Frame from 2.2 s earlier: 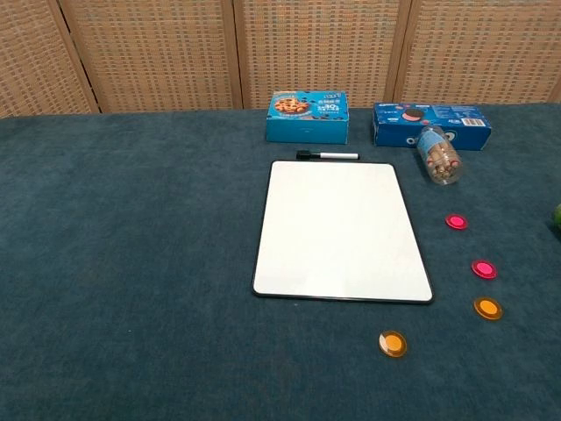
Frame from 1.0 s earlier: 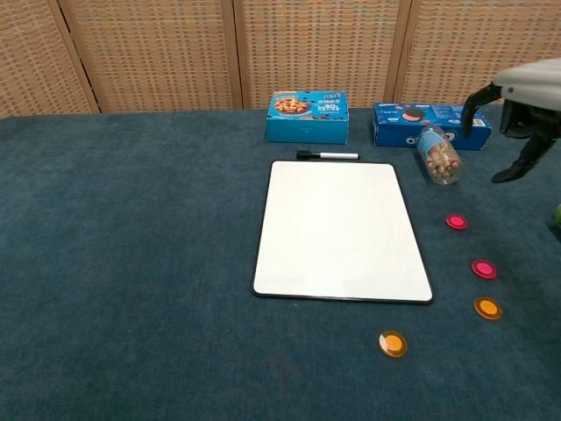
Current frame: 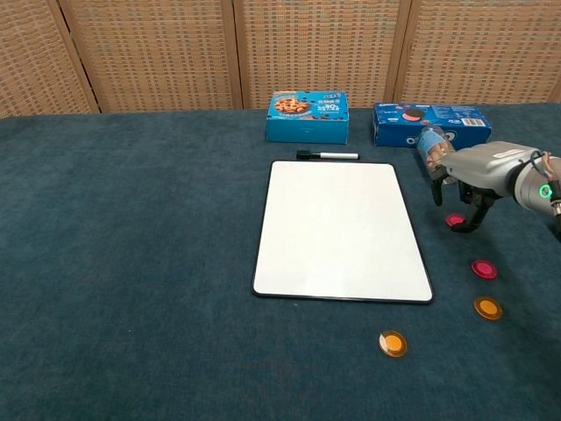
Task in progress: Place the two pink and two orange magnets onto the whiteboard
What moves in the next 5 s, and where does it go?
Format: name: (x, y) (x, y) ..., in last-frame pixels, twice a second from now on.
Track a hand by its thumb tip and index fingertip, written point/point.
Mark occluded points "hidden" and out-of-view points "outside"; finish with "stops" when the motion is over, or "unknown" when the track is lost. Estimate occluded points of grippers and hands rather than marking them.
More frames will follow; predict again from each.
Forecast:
pink round magnet: (456, 220) (457, 221) (457, 223) (437, 213) (366, 196) (306, 204) (302, 216) stops
robot hand: (453, 228)/(438, 203) (464, 232)/(450, 209) (466, 234)/(456, 215) (444, 223)/(437, 205) (372, 207)/(367, 188) (331, 205)/(321, 176) (407, 218)/(387, 183) (488, 253)/(471, 228) (494, 274)/(476, 249) (492, 282)/(474, 258) (491, 283)/(474, 260)

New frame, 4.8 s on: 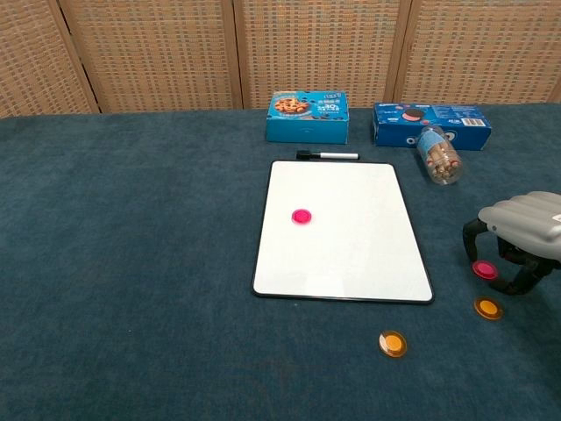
pink round magnet: (485, 269) (482, 268) (473, 261) (409, 218) (372, 194) (368, 218) stops
robot hand: (492, 283)/(473, 260) (487, 281)/(472, 258) (478, 275)/(465, 252) (411, 230)/(402, 209) (373, 206)/(367, 186) (407, 214)/(390, 182) (511, 284)/(491, 255) (514, 303)/(494, 273) (508, 321)/(487, 290) (500, 324)/(480, 295) (498, 322)/(483, 297)

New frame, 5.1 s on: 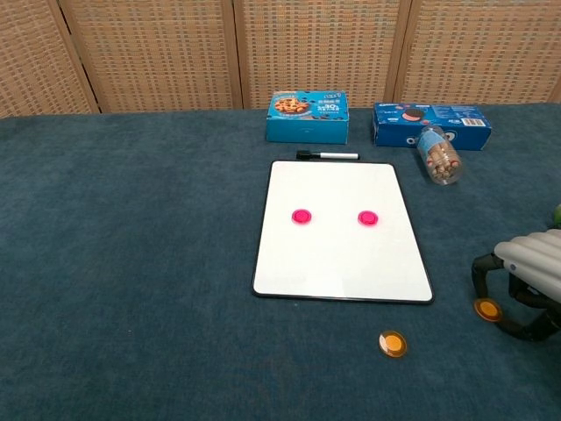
orange round magnet: (488, 310) (472, 296) (405, 252) (297, 232) (290, 253) stops
robot hand: (498, 322)/(483, 297) (482, 309)/(468, 284) (414, 264)/(402, 240) (305, 242)/(294, 216) (318, 260)/(294, 216) (398, 298)/(374, 262) (425, 349)/(402, 314) (408, 358)/(386, 326) (402, 358)/(380, 331) (401, 359)/(382, 332) (400, 354)/(384, 326)

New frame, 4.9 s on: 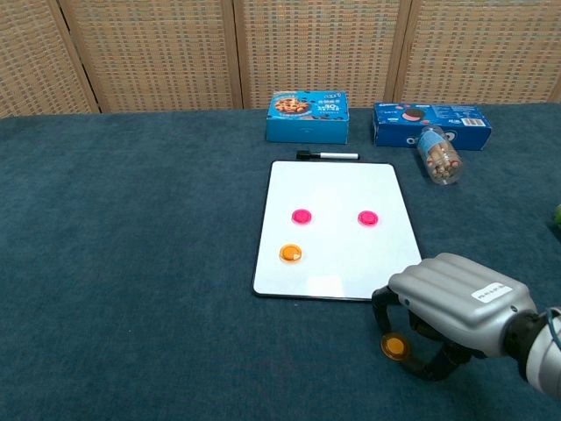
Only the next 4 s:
orange round magnet: (395, 346) (380, 313) (352, 251) (345, 246) (351, 250) (359, 252) stops
robot hand: (403, 360)/(387, 332) (388, 327)/(373, 300) (357, 264)/(347, 240) (349, 259)/(343, 236) (354, 262)/(348, 239) (361, 264)/(355, 242) (364, 265)/(351, 239) (399, 186)/(382, 155) outside

